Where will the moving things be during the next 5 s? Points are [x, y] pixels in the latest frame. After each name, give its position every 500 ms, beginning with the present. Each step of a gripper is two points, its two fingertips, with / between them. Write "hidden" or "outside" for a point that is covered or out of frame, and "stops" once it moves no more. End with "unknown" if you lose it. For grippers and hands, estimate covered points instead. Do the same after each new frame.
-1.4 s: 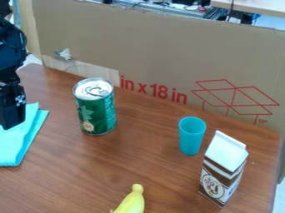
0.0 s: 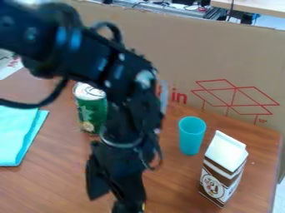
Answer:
yellow toy banana: [130, 206] hidden hidden [97, 176] [48, 117] [12, 73] hidden hidden [24, 88] [28, 88] [32, 89]
black robot gripper: [130, 211]/[95, 197] outside outside outside [48, 142]/[32, 126] [10, 89]/[0, 80] [10, 85]/[3, 80] [23, 88]/[9, 86] [37, 92]/[16, 93] [32, 84]/[9, 86] [27, 77]/[3, 78]

